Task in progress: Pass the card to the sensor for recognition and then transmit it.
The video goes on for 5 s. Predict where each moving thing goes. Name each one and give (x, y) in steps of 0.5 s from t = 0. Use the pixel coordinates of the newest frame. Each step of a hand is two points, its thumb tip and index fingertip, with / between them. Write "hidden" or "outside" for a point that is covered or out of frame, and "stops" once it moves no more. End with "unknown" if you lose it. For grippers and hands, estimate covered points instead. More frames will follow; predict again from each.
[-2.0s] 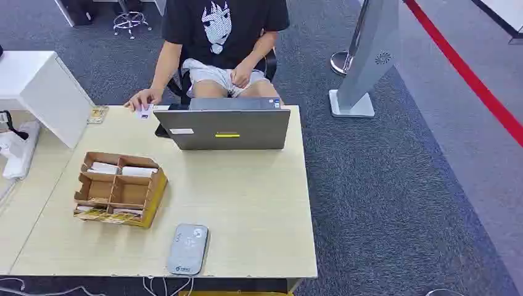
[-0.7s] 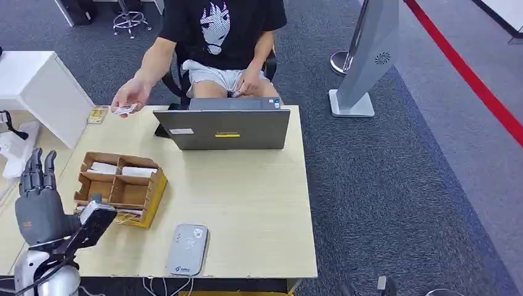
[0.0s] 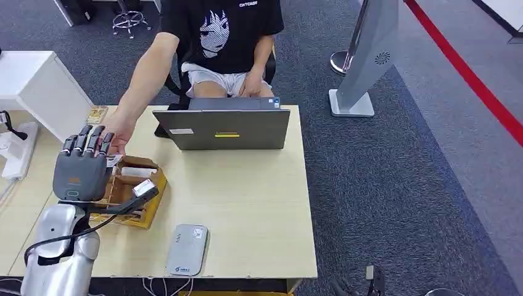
white ID card: (110, 161) (105, 162) (129, 181) (158, 212) (181, 225) (208, 237) (206, 244) (200, 240) (181, 228) (129, 199) (118, 168)
cardboard divider box: (120, 190) (120, 190) (120, 190) (120, 190) (120, 190) (120, 190) (120, 190) (120, 190) (116, 189) (100, 182) (96, 177)
yellow printed card: (119, 218) (119, 218) (119, 218) (119, 218) (119, 218) (119, 218) (119, 218) (119, 218) (112, 218) (80, 215) (69, 205)
yellow printed card: (90, 215) (90, 215) hidden (90, 215) (90, 215) (90, 215) (90, 215) (90, 215) (85, 212) (61, 198) (56, 192)
left robot hand: (110, 169)/(110, 135) (107, 163)/(110, 150) (129, 185)/(133, 178) (159, 216)/(164, 209) (183, 227)/(188, 219) (211, 240)/(217, 234) (209, 247)/(215, 240) (203, 243)/(208, 236) (184, 232)/(189, 225) (131, 202)/(136, 195) (120, 172)/(125, 164)
human hand on the left: (110, 153)/(117, 155) (93, 139)/(102, 142) (174, 83)/(170, 88) (199, 79)/(196, 86) (203, 81)/(202, 87) (203, 81)/(203, 87) (203, 81)/(203, 87) (202, 79)/(201, 86) (194, 74)/(190, 79) (178, 77)/(174, 82) (140, 100)/(128, 109)
human hand on the right: (241, 91)/(244, 98) (240, 90)/(244, 98) (238, 88)/(239, 97) (233, 84)/(234, 95) (231, 83)/(233, 94) (231, 83)/(233, 94) (231, 83)/(233, 94) (232, 82)/(234, 93) (234, 81)/(236, 91) (235, 82)/(237, 92) (243, 85)/(245, 94)

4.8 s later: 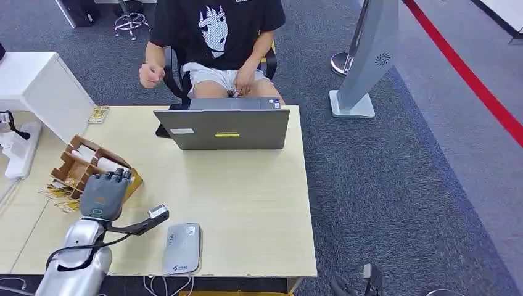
white ID card: (123, 177) (112, 154) (115, 122) (101, 110) stops
cardboard divider box: (96, 177) (96, 177) (96, 177) (96, 177) (112, 189) (123, 192) stops
yellow printed card: (69, 205) (69, 205) (69, 205) hidden (111, 249) (120, 260) (126, 268) stops
yellow printed card: (56, 192) (56, 192) (56, 192) (56, 192) (76, 207) (90, 215) (91, 216) (74, 212) (47, 205) (25, 200) hidden
left robot hand: (123, 181)/(128, 173) (115, 158)/(119, 150) (120, 166)/(126, 140) (120, 187)/(124, 155) (96, 210)/(99, 177) (80, 223)/(83, 190) (82, 221)/(84, 190) (88, 217)/(91, 193) (95, 215)/(99, 199) (100, 213)/(104, 203) (100, 211)/(104, 199)
human hand on the left: (160, 77)/(155, 82) (109, 134)/(88, 150) (111, 116)/(104, 124) (107, 113)/(89, 117) (105, 143)/(90, 149) (106, 155)/(96, 163) (107, 155)/(97, 163) (115, 147)/(107, 153) (128, 131)/(122, 136) (135, 116)/(129, 120) (116, 107)/(102, 112)
human hand on the right: (236, 84)/(239, 93) (253, 86)/(256, 95) (263, 84)/(267, 92) (266, 87)/(270, 95) (266, 89)/(270, 97) (266, 89)/(270, 97) (266, 89)/(270, 97) (264, 89)/(268, 97) (261, 88)/(264, 96) (259, 88)/(261, 96) (257, 88)/(259, 96)

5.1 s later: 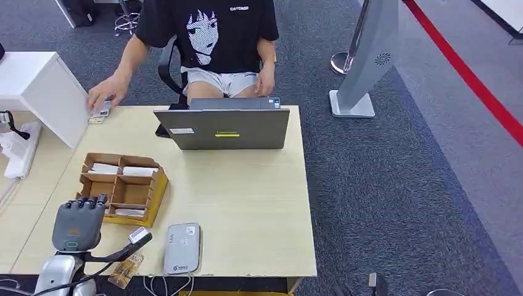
white ID card: (102, 109) (103, 110) (117, 105) (171, 82) (190, 85) (222, 86) (249, 82) (256, 79) (255, 80) (254, 79) (241, 75)
yellow printed card: (97, 115) (99, 115) (114, 108) (165, 83) (159, 92) hidden hidden hidden hidden (96, 213) (96, 213)
left robot hand: (100, 210)/(104, 198) (101, 211)/(105, 194) (103, 210)/(109, 176) (105, 210)/(110, 175) (107, 210)/(110, 173) (108, 210)/(109, 173) (108, 212)/(108, 174) (109, 214)/(109, 174) (111, 216)/(111, 176) (117, 226)/(118, 184) (117, 226)/(121, 184)
human hand on the left: (113, 105)/(96, 110) (111, 109)/(99, 114) (121, 99)/(114, 107) (165, 80)/(164, 88) (154, 90)/(157, 97) (114, 142)/(109, 153) (83, 190)/(68, 205) (66, 194)/(62, 207) (73, 199)/(64, 211) (70, 188)/(44, 209) (102, 105)/(95, 114)
human hand on the right: (257, 88)/(259, 96) (255, 88)/(258, 96) (238, 87)/(239, 95) (176, 80)/(173, 89) (194, 82)/(186, 92) (222, 83)/(217, 93) (247, 79)/(245, 89) (255, 76)/(252, 85) (255, 77)/(252, 85) (255, 76)/(252, 84) (241, 71)/(239, 79)

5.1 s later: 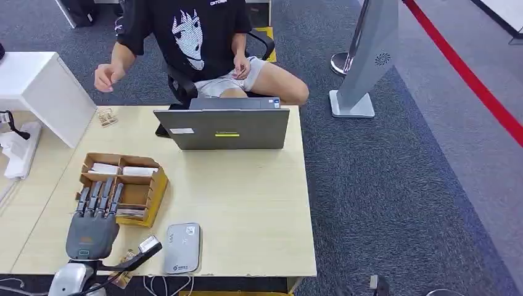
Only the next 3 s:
white ID card: (238, 74) (224, 73) (217, 76) (221, 81) (234, 87) (242, 89) (233, 86)
yellow printed card: (96, 213) (96, 213) (99, 213) (110, 211) (122, 187) (116, 147) (153, 96)
left robot hand: (116, 225)/(121, 184) (111, 223)/(119, 184) (113, 220)/(120, 190) (114, 217)/(119, 201) (116, 193)/(121, 185) (108, 153)/(112, 145) (110, 148)/(117, 126)
right robot hand: outside outside outside outside (335, 293)/(342, 284) (332, 285)/(339, 277) (329, 282)/(337, 275)
human hand on the left: (110, 85)/(110, 91) (186, 63)/(182, 69) (203, 70)/(201, 76) (188, 69)/(187, 77) (131, 111)/(122, 129) (107, 131)/(99, 146) (152, 93)/(155, 101)
human hand on the right: (238, 70)/(235, 78) (228, 65)/(220, 74) (223, 72)/(216, 79) (225, 77)/(218, 84) (236, 82)/(230, 89) (243, 84)/(239, 91) (235, 81)/(230, 88)

